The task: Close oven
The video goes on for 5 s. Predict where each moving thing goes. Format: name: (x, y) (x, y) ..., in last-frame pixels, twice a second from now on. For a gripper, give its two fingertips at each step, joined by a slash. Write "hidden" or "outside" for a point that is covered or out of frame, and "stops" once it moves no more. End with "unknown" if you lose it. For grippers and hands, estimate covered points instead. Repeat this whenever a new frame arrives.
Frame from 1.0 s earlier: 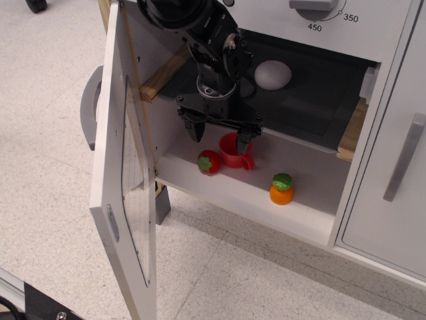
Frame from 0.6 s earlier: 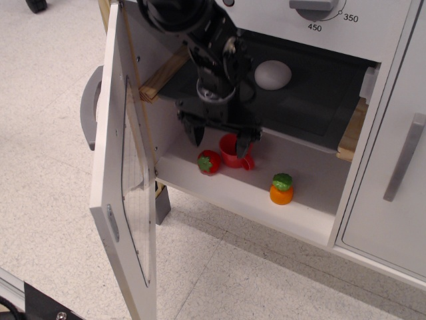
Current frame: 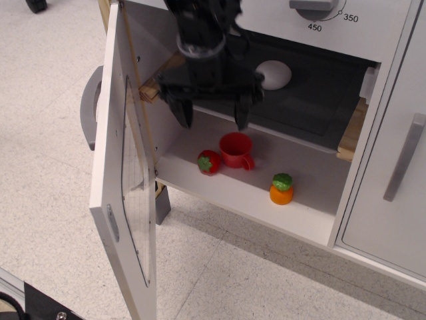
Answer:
white oven door with window and grey handle: (124, 169) (124, 169) (124, 169) (133, 169) (172, 162) (215, 148) (224, 143) (224, 143) (224, 143) (226, 142) (233, 135)
black two-finger gripper: (187, 128)/(241, 129) (125, 119)/(189, 117) (77, 125)/(142, 125) (100, 145)/(167, 138) (162, 137)/(220, 122) (226, 116)/(275, 93) (242, 112)/(291, 90) (214, 115)/(276, 98) (158, 163)/(216, 168) (206, 189)/(257, 201) (246, 183)/(297, 194)

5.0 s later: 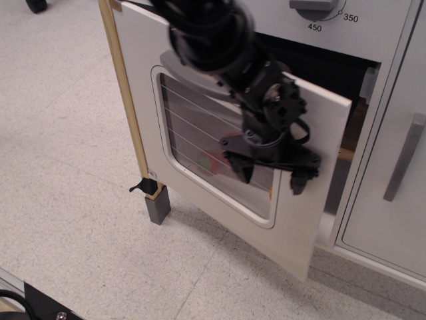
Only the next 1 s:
white oven door with window and grey handle: (233, 135) (240, 123) (242, 118)
black two-finger gripper: (246, 183)/(297, 194) (271, 164)/(319, 174) (284, 155)/(331, 163)

